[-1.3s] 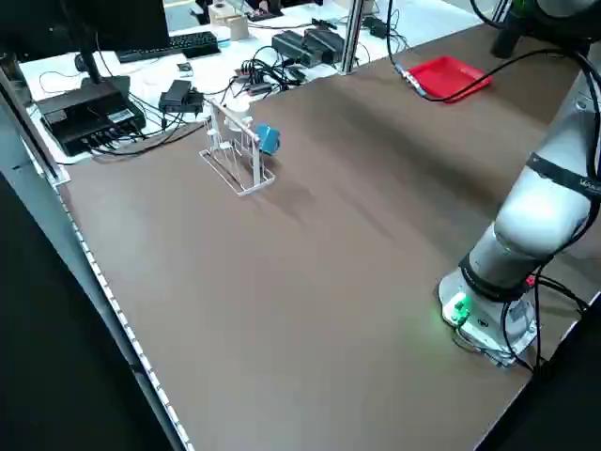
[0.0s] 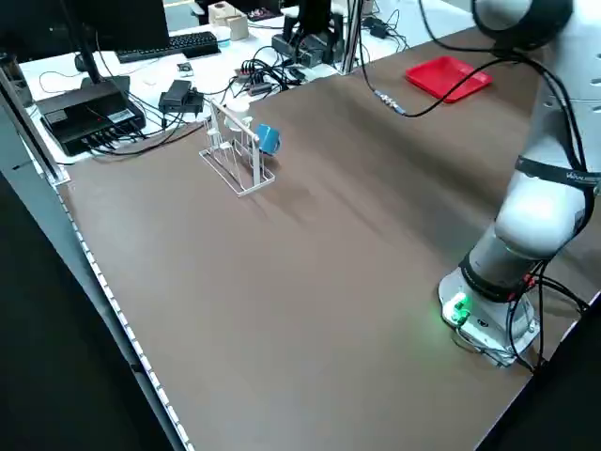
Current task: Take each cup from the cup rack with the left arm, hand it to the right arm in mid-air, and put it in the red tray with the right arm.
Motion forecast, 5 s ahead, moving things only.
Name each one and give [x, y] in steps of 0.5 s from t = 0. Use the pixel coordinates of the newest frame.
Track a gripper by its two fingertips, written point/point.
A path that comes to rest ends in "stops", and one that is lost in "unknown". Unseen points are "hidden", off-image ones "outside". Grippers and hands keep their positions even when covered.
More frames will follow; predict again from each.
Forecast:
blue cup: [268, 139] [268, 139] [268, 139] [268, 139] [268, 139] [268, 139] [268, 138] [268, 137] [273, 124] [280, 108] [317, 85]
left gripper: [288, 54]/[331, 57] [279, 76]/[315, 82] [269, 99]/[300, 108] [261, 117]/[288, 129] [259, 122]/[285, 133] [257, 125]/[283, 136] [258, 126]/[281, 138] [259, 128]/[278, 139] [266, 114]/[285, 125] [273, 96]/[293, 108] [310, 73]/[325, 86]

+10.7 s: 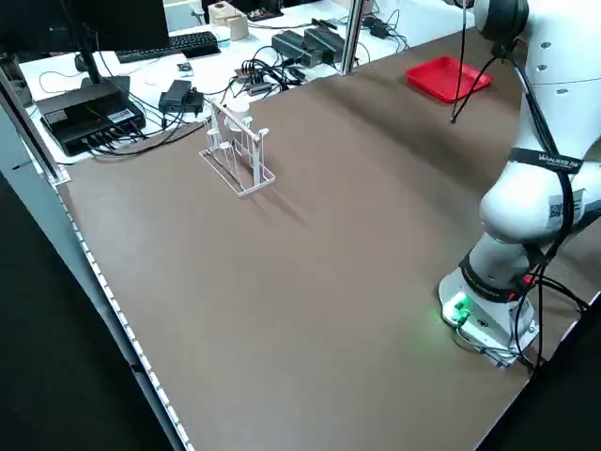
left gripper: outside outside outside outside outside outside [335, 50]/[354, 62] [302, 63]/[327, 74] [268, 77]/[299, 86] [243, 88]/[276, 97] [233, 95]/[263, 107]

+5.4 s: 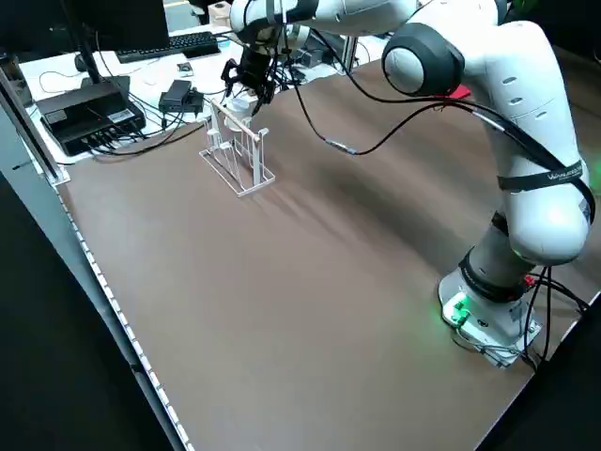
white cup: [238, 115] [238, 115] [238, 115] [238, 115] [237, 113] [235, 110] [233, 106] [254, 86] [283, 60] [330, 36] [390, 14]
left gripper: [224, 101]/[253, 116] [223, 104]/[251, 119] [223, 105]/[249, 121] [223, 106]/[248, 122] [223, 105]/[247, 121] [223, 101]/[245, 117] [223, 97]/[244, 113] [243, 76]/[266, 89] [271, 48]/[298, 58] [318, 26]/[341, 32] [377, 8]/[392, 11]

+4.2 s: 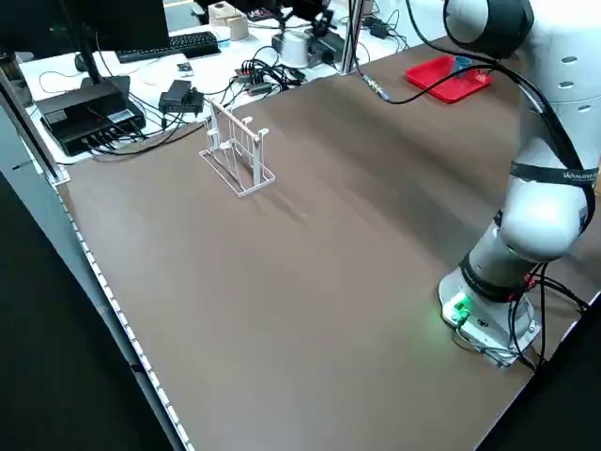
white cup: [294, 50] [354, 27] [414, 5] hidden hidden hidden hidden hidden hidden hidden hidden
left gripper: [282, 38]/[311, 45] [341, 19]/[362, 24] [401, 0]/[412, 3] outside outside outside outside outside outside outside outside

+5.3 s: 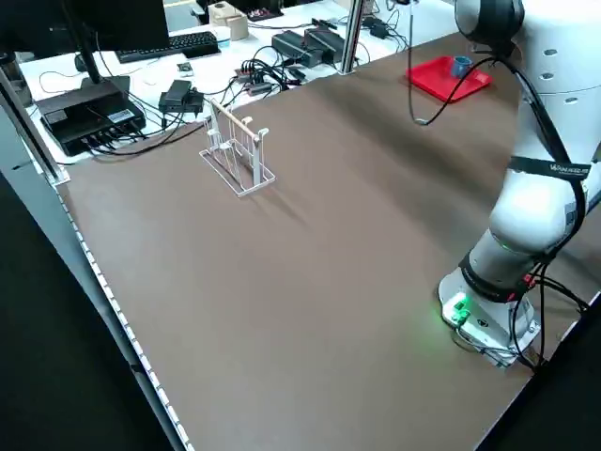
white cup: hidden hidden [454, 34] [451, 43] [447, 51] [444, 61] [443, 69] [444, 72] stops
left gripper: outside outside [311, 25]/[342, 18] [317, 21]/[347, 13] [323, 17]/[353, 8] [328, 14]/[358, 5] stops
right gripper: outside outside [459, 31]/[463, 34] [455, 39]/[459, 42] [451, 47]/[455, 49] [449, 55]/[451, 58] [448, 63]/[451, 66] [447, 61]/[453, 66] [446, 59]/[455, 67] [445, 58]/[456, 67] outside

